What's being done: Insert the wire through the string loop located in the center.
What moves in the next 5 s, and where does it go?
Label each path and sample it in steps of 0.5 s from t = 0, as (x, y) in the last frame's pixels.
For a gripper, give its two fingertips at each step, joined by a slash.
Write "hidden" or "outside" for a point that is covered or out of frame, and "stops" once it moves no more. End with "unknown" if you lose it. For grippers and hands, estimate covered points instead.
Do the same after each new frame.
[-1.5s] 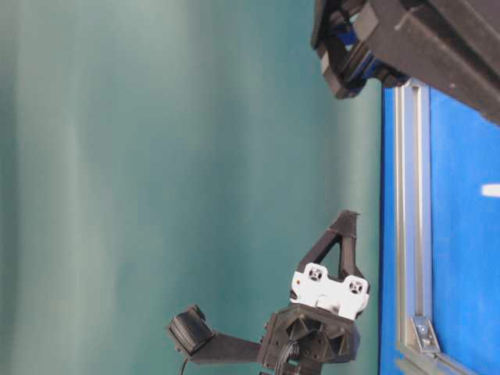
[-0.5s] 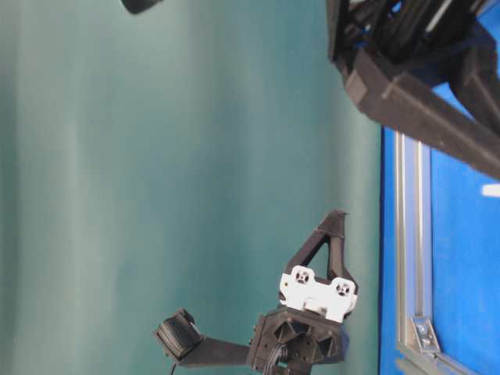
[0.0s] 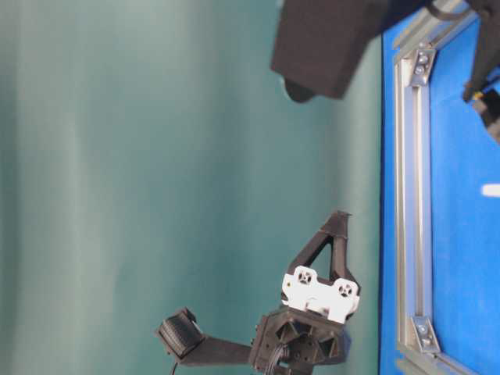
left gripper: (344, 213)/(341, 212) (346, 215)/(344, 214) (349, 218)/(346, 217) (351, 220)/(348, 220) (351, 220)/(348, 220) (351, 220)/(348, 220) (352, 221)/(350, 220) (354, 222)/(352, 222) stops

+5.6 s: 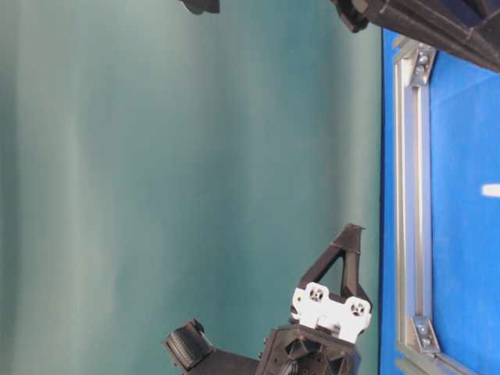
left gripper: (356, 226)/(354, 225) (357, 227)/(355, 226) (358, 227)/(355, 226) (358, 227)/(356, 227) (359, 227)/(356, 227) (359, 227)/(356, 227) (359, 227)/(356, 227) (369, 231)/(367, 230) (387, 235)/(384, 234) (405, 240)/(402, 238) (427, 265)/(421, 262)
right gripper: (498, 70)/(498, 67) (498, 73)/(498, 70) (498, 73)/(498, 70) (498, 73)/(498, 70) (498, 73)/(498, 70) (498, 107)/(498, 103) (498, 179)/(498, 176) stops

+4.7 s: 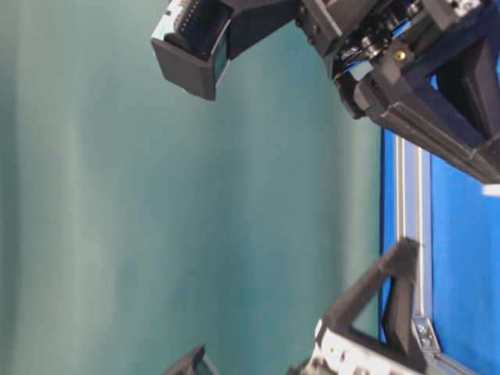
black wire: hidden hidden hidden hidden hidden hidden hidden hidden hidden (498, 242) (494, 292)
left gripper: (412, 241)/(409, 240) (436, 279)/(428, 275) (443, 277)/(408, 256) (479, 276)/(466, 253) (498, 273)/(498, 249) (498, 269)/(498, 245) (498, 267)/(498, 244) (498, 261)/(498, 246) (498, 254)/(498, 249) (498, 281)/(498, 277) (498, 319)/(498, 314)
right gripper: (496, 180)/(498, 177) (496, 180)/(498, 177) (495, 180)/(498, 177) (495, 180)/(498, 177) (495, 180)/(498, 177) (495, 180)/(498, 177) (495, 180)/(498, 177) (495, 180)/(498, 177) (494, 180)/(498, 169) (492, 179)/(498, 154) (485, 174)/(498, 146)

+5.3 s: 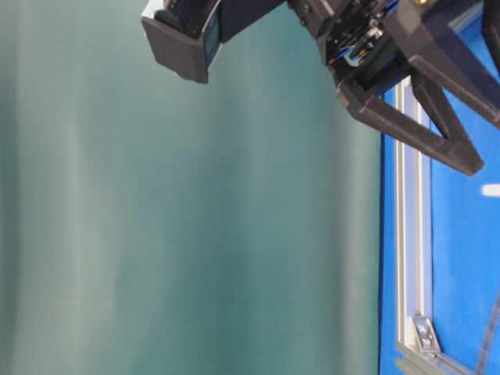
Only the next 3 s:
right gripper: (477, 170)/(498, 144) (476, 173)/(498, 146) (478, 173)/(498, 146) (420, 158)/(449, 127) (361, 143)/(397, 108) stops

